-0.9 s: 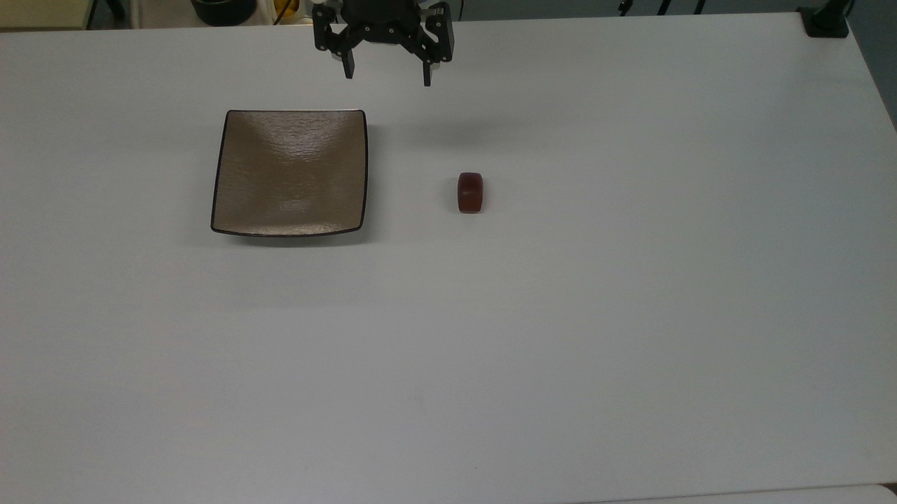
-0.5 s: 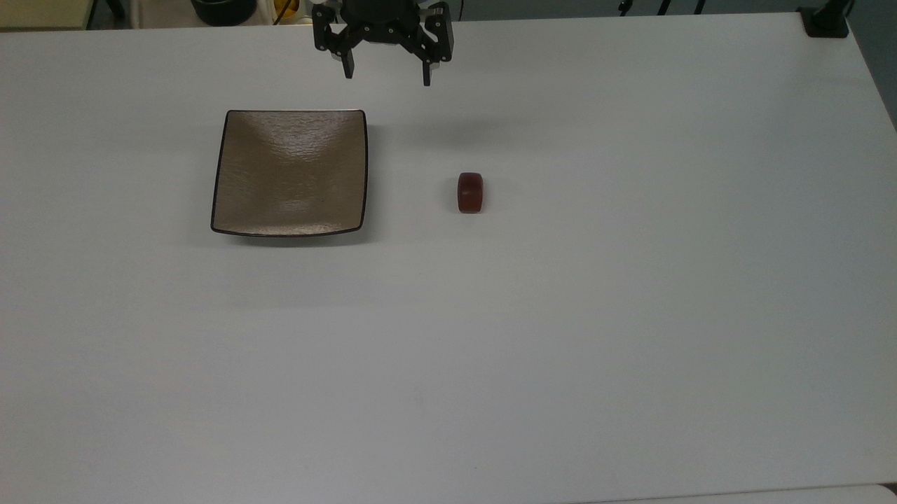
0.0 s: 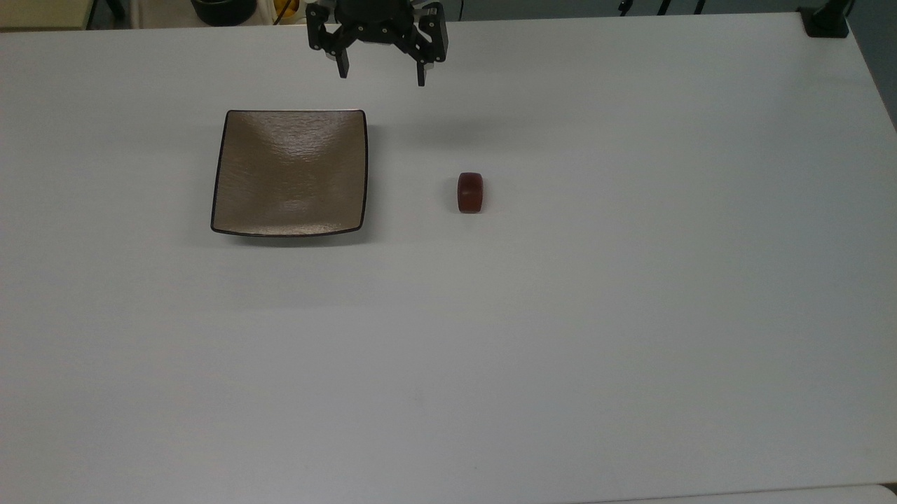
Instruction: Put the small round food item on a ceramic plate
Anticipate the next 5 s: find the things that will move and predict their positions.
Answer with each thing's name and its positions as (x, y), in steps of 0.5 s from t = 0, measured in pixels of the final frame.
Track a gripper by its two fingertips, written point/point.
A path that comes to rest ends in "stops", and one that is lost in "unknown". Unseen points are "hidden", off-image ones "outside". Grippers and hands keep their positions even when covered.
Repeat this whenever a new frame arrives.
small reddish-brown food item: (469, 193) (469, 193) (469, 193) (469, 193) (469, 193) (466, 178) (432, 163) (359, 164) (314, 183) (302, 188) (303, 188)
black two-finger gripper: (343, 77)/(422, 85) (359, 83)/(437, 88) (408, 146)/(480, 147) (440, 190)/(504, 186) (447, 201)/(499, 197) (450, 182)/(485, 179) (420, 163)/(445, 162) (346, 162)/(371, 165) (300, 181)/(328, 185) (271, 186)/(324, 196) (264, 173)/(333, 186)

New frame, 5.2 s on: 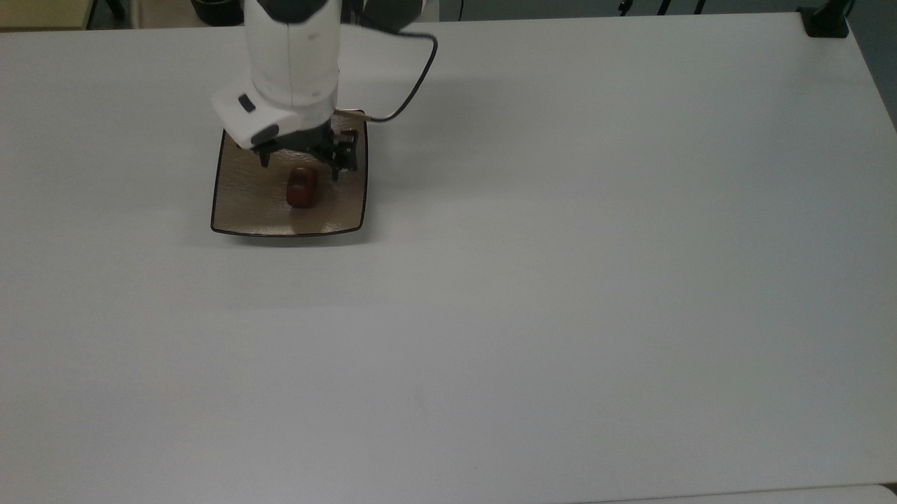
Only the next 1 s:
black two-finger gripper: (265, 167)/(335, 181) (304, 119)/(377, 132) (351, 63)/(431, 68)

